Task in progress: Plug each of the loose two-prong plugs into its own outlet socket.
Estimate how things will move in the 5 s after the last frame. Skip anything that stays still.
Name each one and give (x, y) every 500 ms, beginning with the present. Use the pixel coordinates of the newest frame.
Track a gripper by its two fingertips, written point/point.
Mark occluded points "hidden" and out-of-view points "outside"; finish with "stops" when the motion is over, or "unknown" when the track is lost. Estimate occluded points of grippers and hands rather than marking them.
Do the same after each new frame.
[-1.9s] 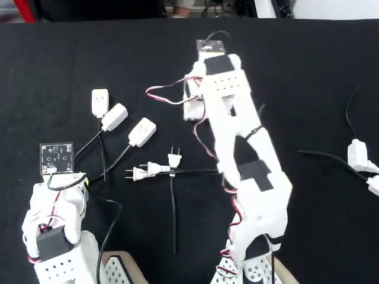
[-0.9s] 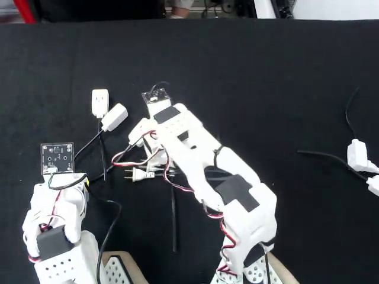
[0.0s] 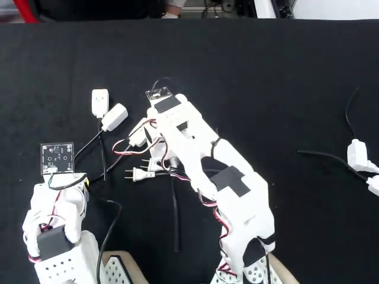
white two-prong plug: (174, 160) (178, 159) (180, 158) (195, 156) hidden hidden hidden hidden hidden hidden (178, 191)
right gripper: (169, 161)/(180, 159) (173, 159)/(184, 158) (175, 158)/(185, 157) (189, 156)/(200, 154) (205, 141)/(214, 135) (186, 153)/(189, 144) (177, 179)/(176, 169) (183, 192)/(181, 182) (184, 197)/(185, 186) (185, 199)/(187, 185) (183, 199)/(190, 185)

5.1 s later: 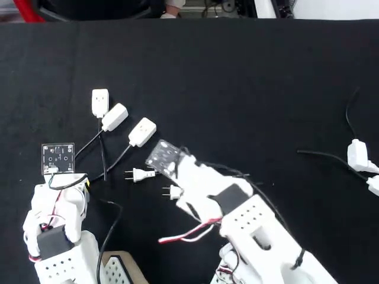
white two-prong plug: (178, 191) (179, 191) (179, 191) (179, 191) (179, 191) (179, 191) (180, 183) (179, 175) (179, 172) (189, 173) (189, 173)
right gripper: (183, 199)/(191, 185) (203, 185)/(221, 181) (209, 174)/(230, 174) (218, 171)/(238, 170) (226, 187)/(244, 184) (225, 194)/(239, 189) (224, 183)/(233, 178) (227, 164)/(234, 161) (208, 155)/(222, 155) (176, 165)/(194, 168) (177, 152)/(195, 159)

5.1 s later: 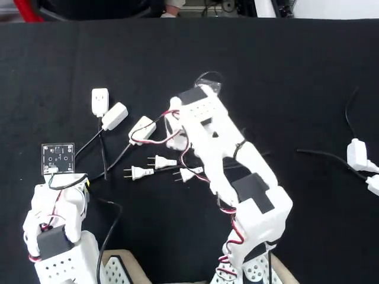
white two-prong plug: (189, 173) (188, 173) (187, 175) (185, 180) (183, 186) (180, 192) (180, 193) (189, 175) (194, 160) (197, 168) (191, 173)
right gripper: (178, 150)/(196, 157) (184, 157)/(201, 164) (181, 166)/(198, 171) (185, 171)/(198, 174) (183, 175)/(195, 178) (181, 179)/(192, 182) (180, 179)/(190, 181) (185, 163)/(194, 162) (189, 154)/(198, 149) (192, 161)/(200, 156) (186, 166)/(195, 162)

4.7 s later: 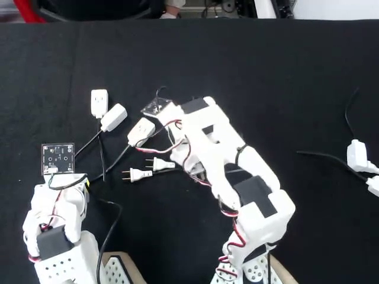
white two-prong plug: (198, 171) (187, 175) (184, 175) (182, 176) (189, 172) (198, 167) (205, 163) (204, 163) (203, 163) (204, 162) (206, 162)
right gripper: (192, 164)/(201, 159) (181, 167)/(190, 163) (177, 171)/(189, 165) (176, 176)/(187, 171) (183, 172)/(194, 167) (192, 165)/(202, 160) (196, 162)/(208, 155) (192, 160)/(206, 151) (193, 163)/(206, 153) (195, 163)/(207, 154) (198, 162)/(209, 154)

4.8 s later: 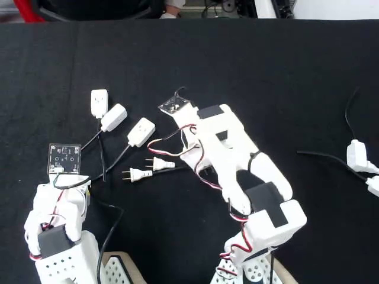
white two-prong plug: (207, 162) (205, 163) (203, 164) (204, 164) (204, 164) (210, 169) (215, 168) hidden hidden (181, 135) (182, 139)
left gripper: (85, 180)/(79, 179) (85, 180)/(79, 179) (85, 180)/(79, 179) (85, 180)/(79, 179) (85, 180)/(79, 179) (85, 180)/(79, 179) (85, 180)/(79, 179) (85, 180)/(79, 179) (98, 174)/(87, 171) (121, 154)/(102, 151) (134, 139)/(112, 138)
right gripper: (198, 162)/(210, 154) (196, 162)/(208, 154) (195, 162)/(206, 154) (196, 163)/(207, 155) (197, 165)/(209, 158) (204, 170)/(215, 164) (210, 170)/(219, 163) (215, 158)/(224, 151) (190, 144)/(200, 137) (173, 133)/(186, 128) (172, 131)/(185, 129)

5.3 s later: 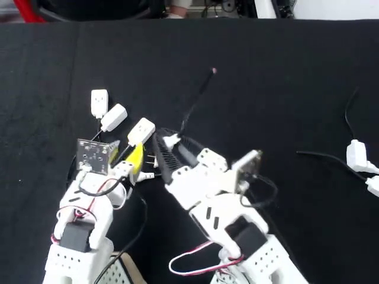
white two-prong plug: (171, 141) (163, 146) (156, 150) (128, 196) (121, 213) (130, 205) (147, 188) (167, 173) (165, 175) stops
left gripper: (142, 143)/(119, 141) (139, 143)/(117, 142) (137, 144)/(115, 143) (118, 142)/(96, 143) (86, 155)/(66, 158) (71, 164)/(54, 167) stops
right gripper: (160, 132)/(172, 131) (151, 137)/(162, 136) (142, 142)/(152, 140) (144, 147)/(152, 146) (149, 155)/(157, 152) (156, 152)/(163, 148) (172, 137)/(178, 135) (197, 126)/(205, 124) (200, 125)/(213, 124) (168, 160)/(188, 163) (163, 173)/(183, 178)

